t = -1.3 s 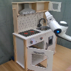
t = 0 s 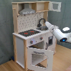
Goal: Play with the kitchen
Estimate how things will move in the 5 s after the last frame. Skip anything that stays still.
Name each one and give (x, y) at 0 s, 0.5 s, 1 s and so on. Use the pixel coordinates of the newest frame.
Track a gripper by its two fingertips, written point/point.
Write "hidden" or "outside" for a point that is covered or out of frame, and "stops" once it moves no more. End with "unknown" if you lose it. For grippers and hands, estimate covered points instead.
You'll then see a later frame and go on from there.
gripper: (47, 22)/(50, 25) (47, 27)/(50, 29) (47, 31)/(51, 31) (47, 35)/(51, 35) (47, 38)/(51, 37) (47, 38)/(51, 37) (46, 38)/(50, 37) (44, 38)/(48, 37) (42, 38)/(46, 37) (40, 39)/(44, 37) (41, 38)/(41, 38)

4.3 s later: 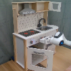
gripper: (40, 39)/(44, 37) (41, 38)/(42, 38) (41, 38)/(41, 38) (41, 38)/(41, 38) (41, 38)/(41, 38) (41, 38)/(41, 38) (41, 38)/(41, 38) (41, 38)/(41, 38) (41, 38)/(41, 38) (41, 38)/(41, 38) (40, 36)/(42, 40)

